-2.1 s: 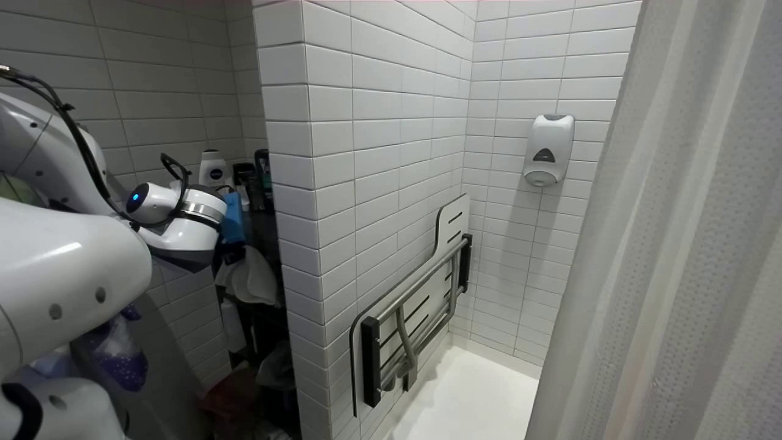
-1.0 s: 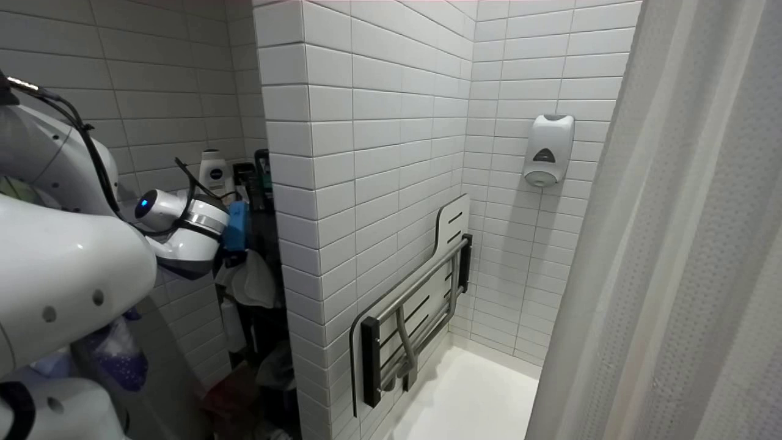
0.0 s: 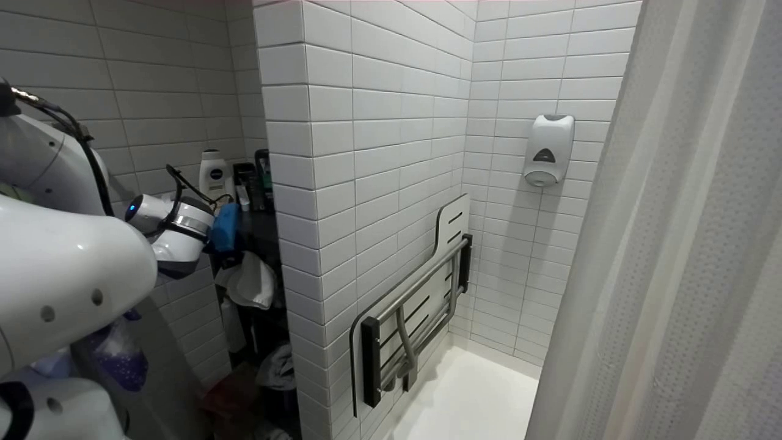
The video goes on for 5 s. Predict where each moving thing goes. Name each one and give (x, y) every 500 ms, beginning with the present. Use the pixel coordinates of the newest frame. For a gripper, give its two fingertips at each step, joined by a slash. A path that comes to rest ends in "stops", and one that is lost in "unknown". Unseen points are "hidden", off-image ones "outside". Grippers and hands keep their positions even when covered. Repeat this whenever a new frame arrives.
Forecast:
white cloth: (248, 281) (252, 284) (256, 288) (259, 292) (260, 299) (262, 301) (263, 299) stops
gripper: (251, 256)/(251, 258) (259, 258)/(258, 260) (265, 263)/(264, 265) (265, 266)/(265, 268) (260, 275)/(259, 277) (265, 275)/(264, 278) (267, 274)/(266, 277) (271, 271)/(271, 274) (274, 271)/(274, 273) stops

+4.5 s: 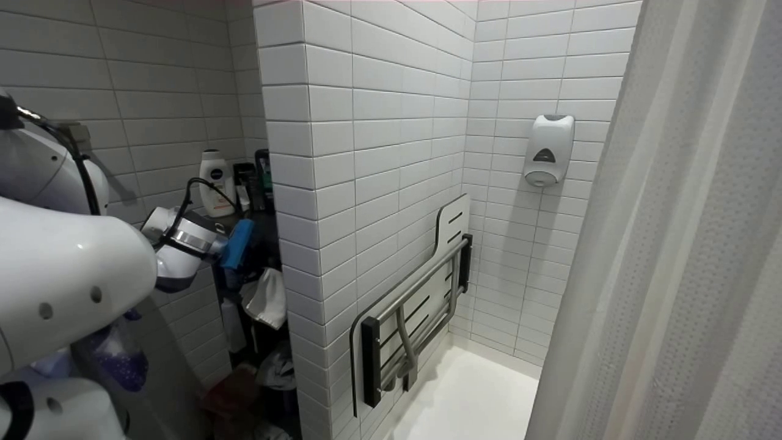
white cloth: (266, 297) (268, 299) (270, 301) (271, 303) (269, 304) (267, 305) (257, 306) (239, 311) (227, 318) (223, 314) (219, 310)
gripper: (275, 272)/(274, 274) (277, 275)/(276, 278) (279, 282)/(279, 284) (283, 277)/(282, 279) (283, 281)/(282, 284) (278, 280)/(277, 283) (264, 279)/(263, 281) (238, 284)/(236, 287) (223, 288)/(222, 291) (209, 278)/(208, 281) (211, 282)/(210, 285)

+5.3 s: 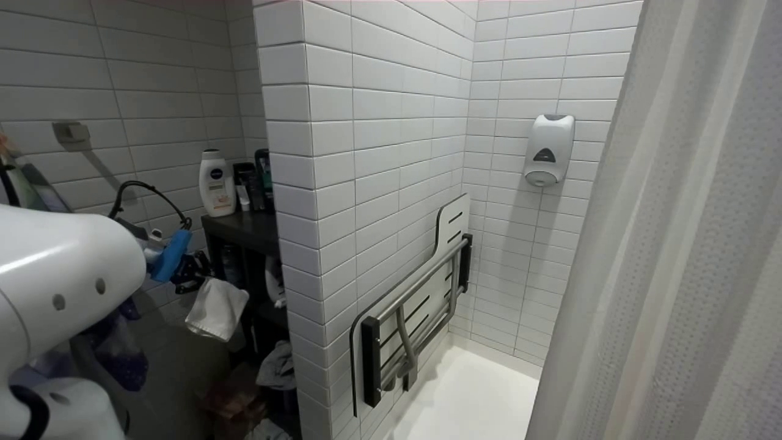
white cloth: (216, 308) (226, 299) (231, 292) (241, 290) (249, 290) (249, 290) (246, 290) (243, 289) stops
gripper: (219, 281)/(218, 284) (230, 273)/(229, 276) (232, 267)/(231, 269) (252, 264)/(250, 266) (255, 264)/(254, 266) (257, 266)/(255, 268) (256, 267)/(255, 270) (252, 264)/(250, 266) (249, 264)/(248, 267) stops

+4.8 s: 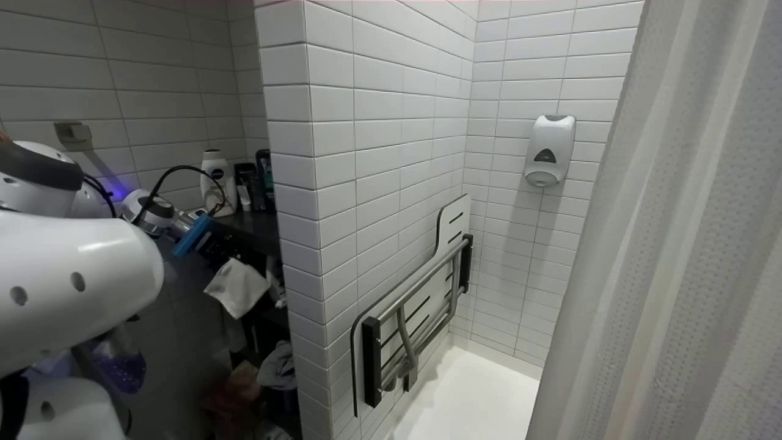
white cloth: (237, 286) (240, 285) (243, 284) (245, 282) (236, 263) (225, 248) (208, 246) (195, 266) (184, 271) (172, 264) (174, 269)
gripper: (244, 264)/(243, 266) (245, 264)/(243, 266) (245, 262)/(244, 264) (247, 256)/(246, 259) (235, 232)/(234, 234) (226, 223)/(224, 226) (207, 223)/(206, 225) (190, 241)/(189, 244) (179, 242)/(177, 245) (161, 236)/(160, 239) (166, 241)/(165, 244)

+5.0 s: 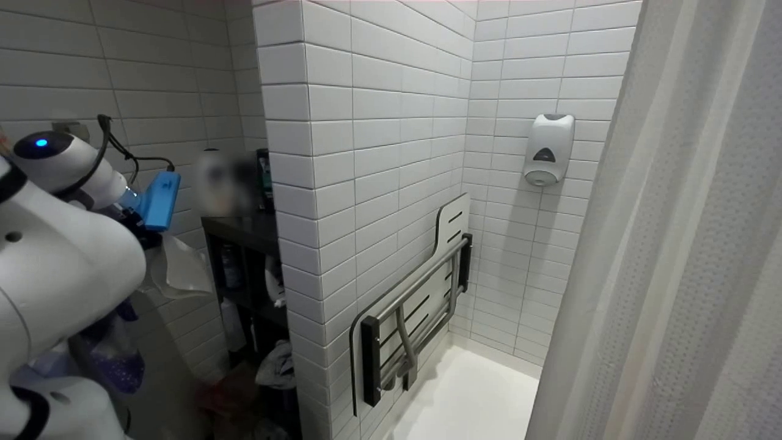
white cloth: (174, 269) (193, 289) (209, 298) (218, 293) (227, 288) (228, 288) (226, 296) (231, 302) (239, 304) (247, 303) (257, 299)
gripper: (166, 241)/(165, 244) (170, 264)/(169, 267) (221, 265)/(220, 268) (266, 253)/(265, 256) (243, 250)/(242, 253) (222, 260)/(221, 263) (221, 266)/(220, 269) (226, 273)/(225, 276) (236, 276)/(235, 279) (246, 275)/(245, 278) (256, 272)/(255, 275)

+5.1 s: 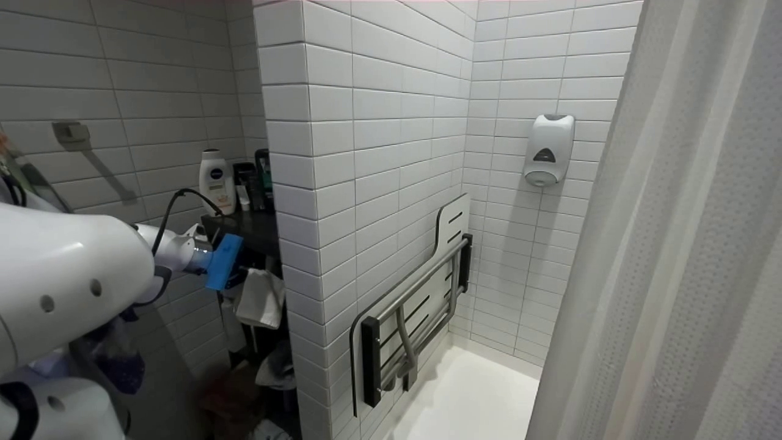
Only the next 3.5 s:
white cloth: (260, 298) (265, 295) (272, 295) (275, 297) (271, 303) (266, 313) stops
gripper: (258, 271)/(257, 274) (261, 267)/(260, 270) (275, 267)/(274, 270) (280, 268)/(279, 271) (278, 266)/(274, 279) (276, 266)/(268, 289) stops

